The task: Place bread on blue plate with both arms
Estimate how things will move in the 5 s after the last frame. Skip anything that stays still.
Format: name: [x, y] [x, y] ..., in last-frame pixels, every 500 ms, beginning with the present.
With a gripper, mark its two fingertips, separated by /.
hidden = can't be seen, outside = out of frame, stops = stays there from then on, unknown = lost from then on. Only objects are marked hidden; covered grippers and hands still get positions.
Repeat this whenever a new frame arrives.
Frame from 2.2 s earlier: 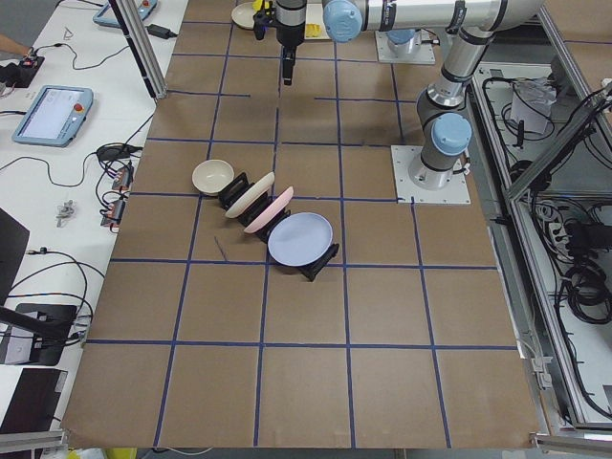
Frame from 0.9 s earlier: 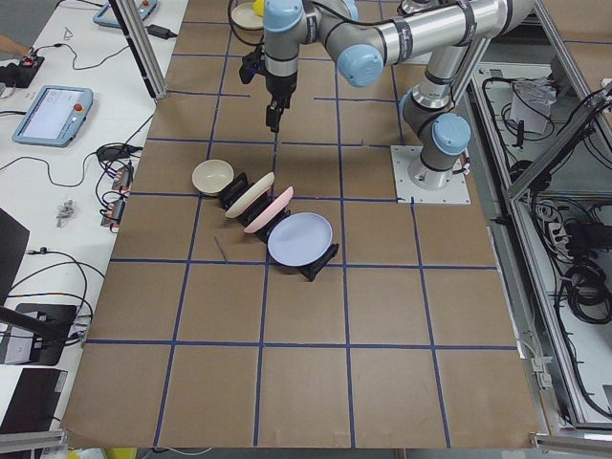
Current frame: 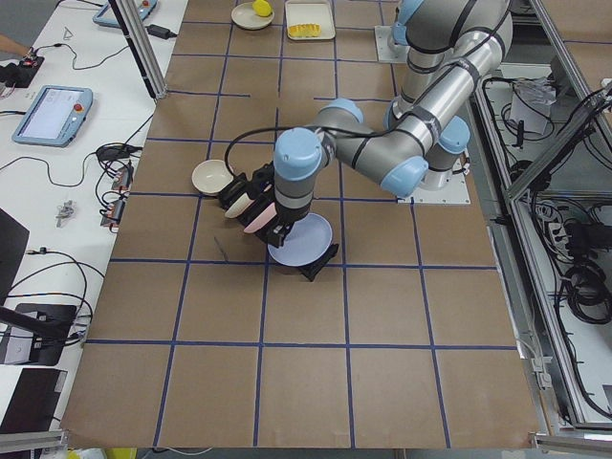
blue plate: [300, 239] [300, 239] [300, 239] [299, 240] [298, 242] [308, 228] [325, 208] [342, 187] [335, 148] [322, 105] [291, 90]
yellow bread loaf: [304, 31] [304, 31] [304, 31] [304, 31] [304, 31] [304, 30] [305, 30] [305, 30] [301, 20] [296, 8] hidden
left gripper: [274, 246]/[280, 239] [269, 257]/[275, 249] [263, 268]/[271, 259] [263, 274]/[269, 266] [263, 279]/[268, 272] [273, 266]/[278, 261] [289, 246]/[293, 241] [304, 225]/[307, 221] [309, 180]/[311, 175] [309, 128]/[310, 123] [292, 107]/[292, 103]
right gripper: outside outside [311, 27]/[310, 19] [309, 30]/[308, 22] [307, 32]/[306, 25] [306, 33]/[305, 26] [307, 32]/[306, 26] [308, 32]/[307, 26] [304, 22]/[303, 17] [298, 11]/[298, 6] outside

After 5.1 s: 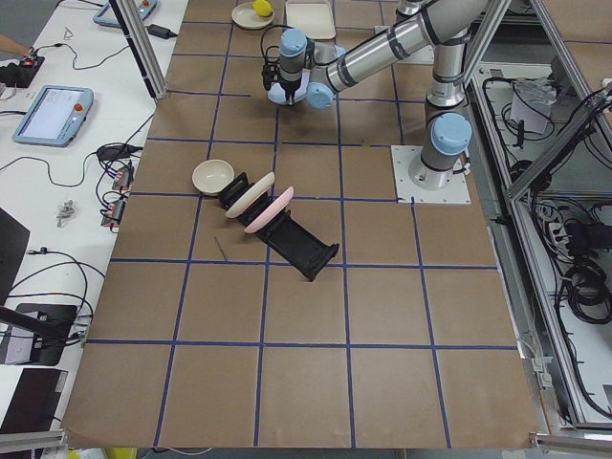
yellow bread loaf: hidden hidden hidden [291, 53] [289, 67] [289, 77] stops
left gripper: [290, 104]/[290, 100] [288, 105]/[288, 100] [286, 106]/[286, 100] [284, 104]/[284, 99] [288, 88]/[288, 83] [290, 79]/[289, 73] [289, 81]/[289, 74] [291, 76]/[290, 70] [293, 71]/[292, 66] stops
right gripper: outside outside outside [291, 56]/[291, 50] [290, 69]/[289, 63] [289, 79]/[289, 73] [289, 82]/[288, 75] [289, 73]/[288, 66] [290, 63]/[289, 56] [290, 58]/[289, 50] [290, 55]/[289, 48]

